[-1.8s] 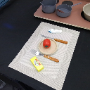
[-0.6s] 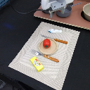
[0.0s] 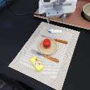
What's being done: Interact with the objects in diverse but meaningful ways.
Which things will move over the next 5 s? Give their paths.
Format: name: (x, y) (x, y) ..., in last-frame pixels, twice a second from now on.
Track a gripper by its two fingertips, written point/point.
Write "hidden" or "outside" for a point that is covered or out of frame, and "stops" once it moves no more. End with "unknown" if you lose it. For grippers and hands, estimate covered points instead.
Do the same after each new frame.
red toy tomato: (47, 43) (47, 43) (47, 43) (47, 43) (47, 43) (46, 44) (46, 43) (44, 44) (40, 46) (34, 49) (27, 55)
gripper: (54, 20)/(58, 20) (53, 27)/(57, 27) (49, 33)/(54, 34) (46, 38)/(50, 39) (45, 40)/(49, 41) (44, 42)/(48, 43) (44, 42)/(48, 43) (46, 40)/(50, 41) (42, 40)/(46, 41) (33, 46)/(37, 48) (27, 52)/(31, 54)

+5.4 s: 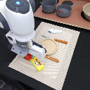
red toy tomato: (28, 56) (23, 57) (19, 59) (18, 60) stops
gripper: (27, 53)/(31, 55) (22, 54)/(26, 56) (17, 57)/(20, 60) (17, 58)/(21, 60) (19, 53)/(23, 56) (24, 48)/(28, 50) (29, 47)/(34, 48) (31, 50)/(36, 49) (32, 54)/(37, 52) (36, 58)/(41, 56) (37, 62)/(42, 60)

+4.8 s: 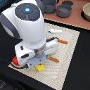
yellow box: (37, 64) (37, 64) (36, 65) (41, 60) (46, 55) (52, 47) (50, 41) (43, 40) (37, 40) (33, 40) (31, 39)
gripper: (38, 60)/(42, 58) (34, 64)/(39, 62) (32, 66)/(37, 64) (31, 67)/(36, 65) (40, 61)/(45, 59) (52, 48)/(57, 45) (50, 42)/(54, 39) (42, 41)/(46, 39) (35, 41)/(39, 39) (31, 41)/(35, 39) (30, 39)/(33, 37)

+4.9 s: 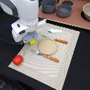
white and blue toy fish: (55, 31) (55, 31) (55, 31) (55, 31) (55, 31) (55, 31) (55, 31) (55, 31) (56, 29) (59, 25) (61, 21)
gripper: (29, 39)/(33, 37) (32, 31)/(35, 29) (39, 19)/(42, 17) (45, 16)/(46, 14) (51, 19)/(52, 16) (56, 24)/(56, 21) (54, 29)/(54, 26) (53, 31)/(53, 28) (54, 31)/(53, 28) (54, 33)/(54, 30) (59, 27)/(58, 24)

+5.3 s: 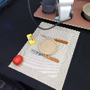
white and blue toy fish: (63, 18) (63, 16) (64, 14) (64, 11) (64, 7) hidden hidden hidden hidden hidden (51, 0)
gripper: (61, 18)/(61, 16) (63, 10)/(63, 8) (63, 12)/(62, 9) (62, 12)/(61, 9) (63, 7)/(61, 5) outside outside outside outside outside outside

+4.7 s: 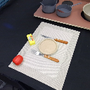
white and blue toy fish: hidden (51, 0) (51, 0) (50, 2) (49, 4) (49, 6) (49, 7) (49, 7) (49, 7) (49, 7) hidden
gripper: outside outside outside (51, 0)/outside (51, 1)/outside (51, 1)/outside outside outside outside outside (58, 3)/(60, 1)

